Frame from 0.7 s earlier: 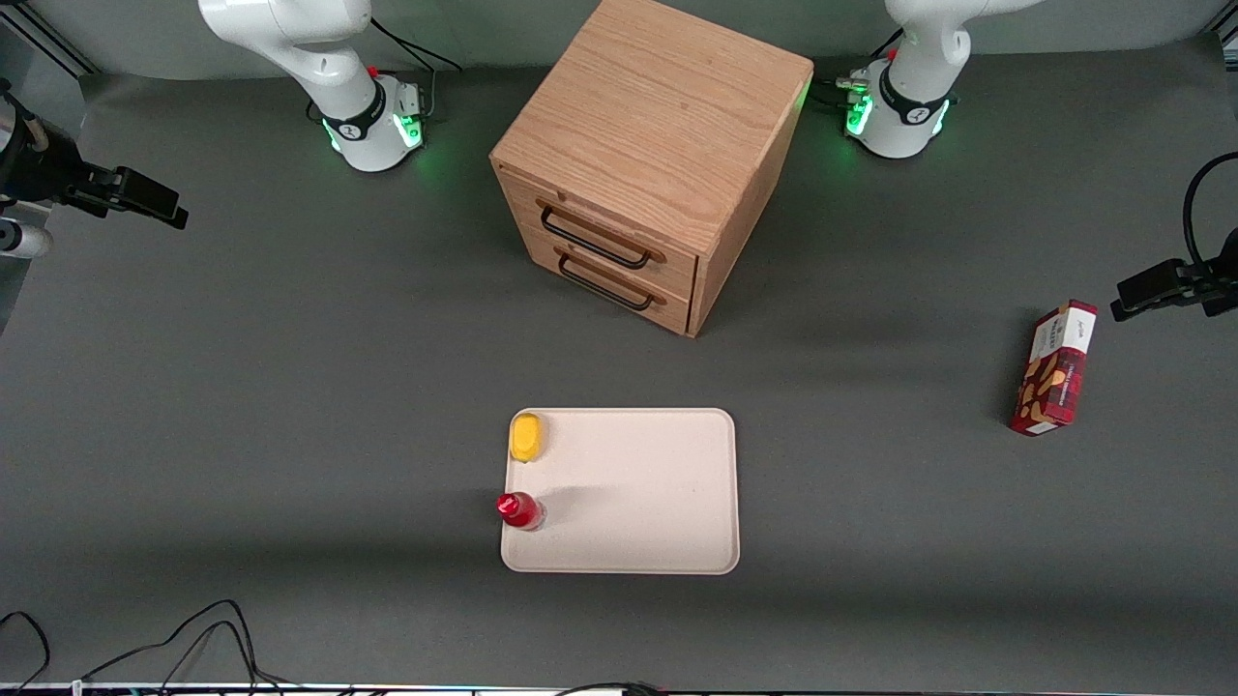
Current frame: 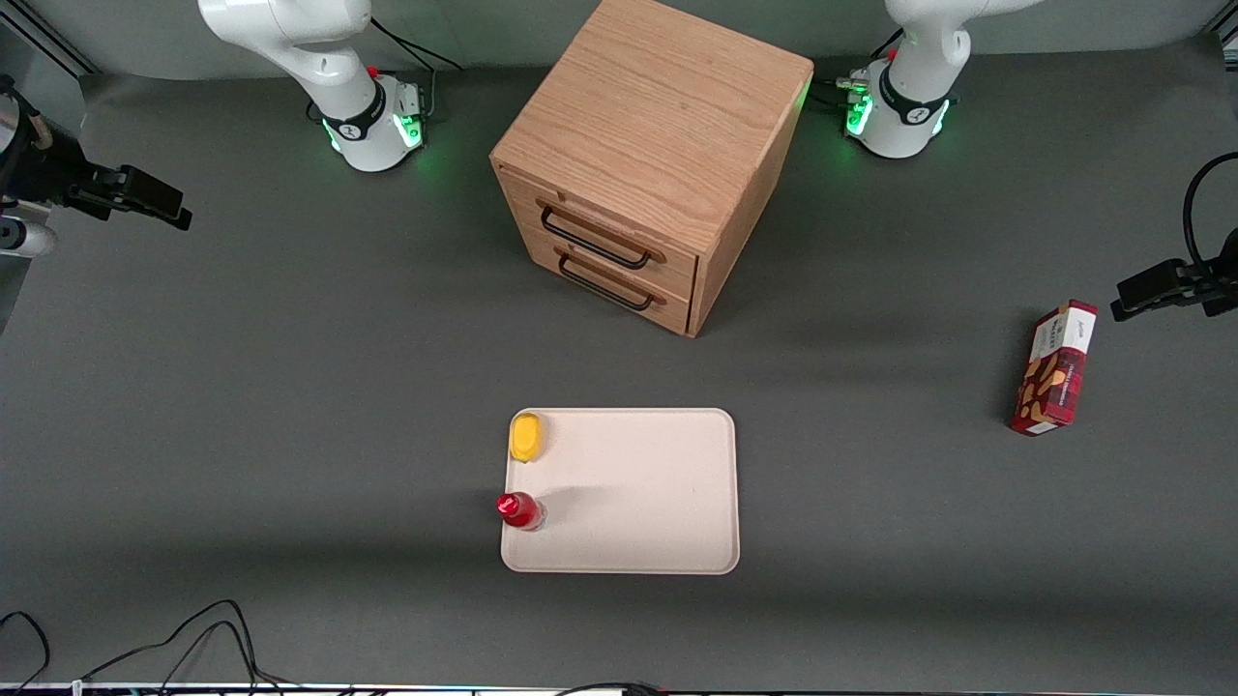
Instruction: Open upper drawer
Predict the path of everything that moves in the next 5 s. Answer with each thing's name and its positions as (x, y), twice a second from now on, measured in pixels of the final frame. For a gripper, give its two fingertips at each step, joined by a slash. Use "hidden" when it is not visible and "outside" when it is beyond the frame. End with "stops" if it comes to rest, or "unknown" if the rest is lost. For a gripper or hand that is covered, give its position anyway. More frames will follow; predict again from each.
wooden upper drawer with black handle: (636, 164) (636, 164) (636, 164) (636, 164) (636, 164) (636, 164) (636, 164) (636, 164) (628, 178) (613, 202) (599, 225)
gripper: (114, 214)/(187, 223) (211, 180)/(286, 164) (344, 210)/(387, 150) (493, 257)/(522, 195) (540, 275)/(566, 217) (554, 278)/(581, 224) (560, 285)/(588, 232) (562, 295)/(590, 243) (555, 310)/(583, 259) (542, 340)/(573, 289) (525, 369)/(558, 319)

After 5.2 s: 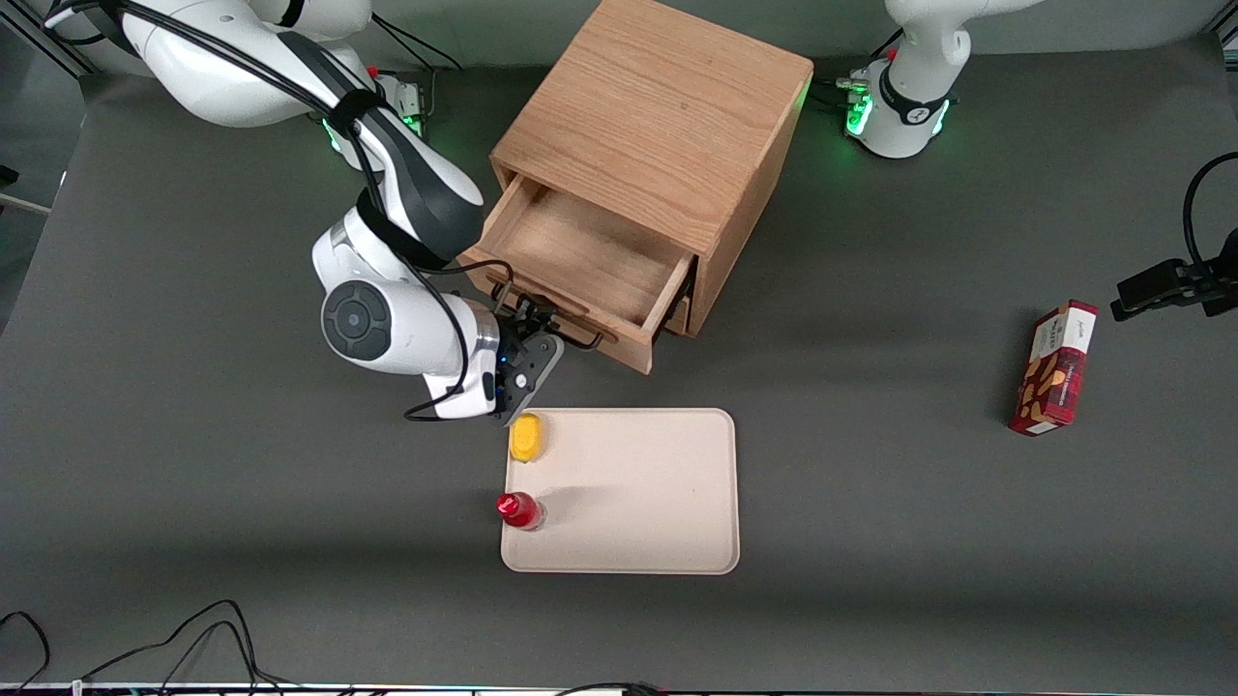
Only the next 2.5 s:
wooden upper drawer with black handle: (594, 234) (581, 258) (568, 280) (561, 294) stops
gripper: (519, 376)/(553, 326) (497, 397)/(533, 350) (477, 419)/(515, 372) (465, 432)/(504, 385) (451, 420)/(492, 368) (334, 333)/(400, 291)

